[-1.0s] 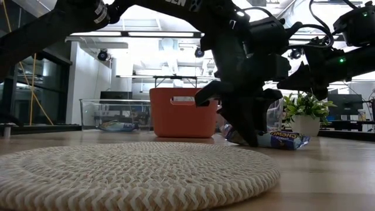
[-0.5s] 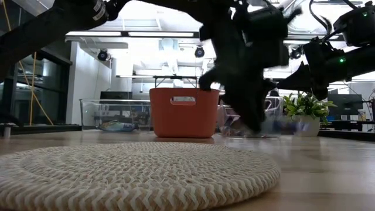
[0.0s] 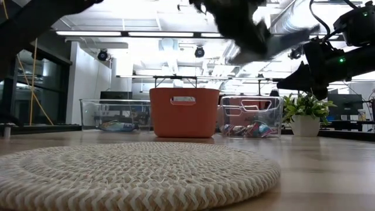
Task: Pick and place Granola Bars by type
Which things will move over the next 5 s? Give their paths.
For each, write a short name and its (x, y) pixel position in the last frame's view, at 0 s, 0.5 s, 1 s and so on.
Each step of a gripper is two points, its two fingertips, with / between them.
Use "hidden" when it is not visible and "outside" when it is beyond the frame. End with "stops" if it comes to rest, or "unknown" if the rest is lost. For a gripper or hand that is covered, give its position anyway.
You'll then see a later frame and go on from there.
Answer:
blue Chewy granola bar: (272, 46) hidden hidden hidden (139, 29) (119, 81) (121, 105) (124, 114) (125, 122) stops
robot's left gripper: (268, 56)/(264, 53) outside outside outside (141, 32)/(143, 32) (118, 87)/(118, 86) (126, 109)/(125, 110) (134, 109)/(132, 110) (133, 108)/(130, 111) (155, 81)/(155, 80) (192, 18)/(191, 12)

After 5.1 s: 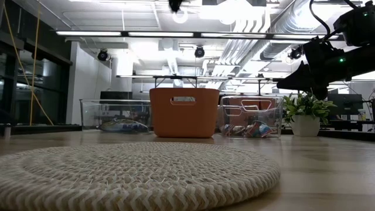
robot's left gripper: (197, 0)/outside outside outside outside outside (99, 11)/(99, 11) (100, 18)/(100, 18) (100, 20)/(100, 20) (103, 46)/(103, 46) (103, 65)/(103, 65) (102, 65)/(102, 65)

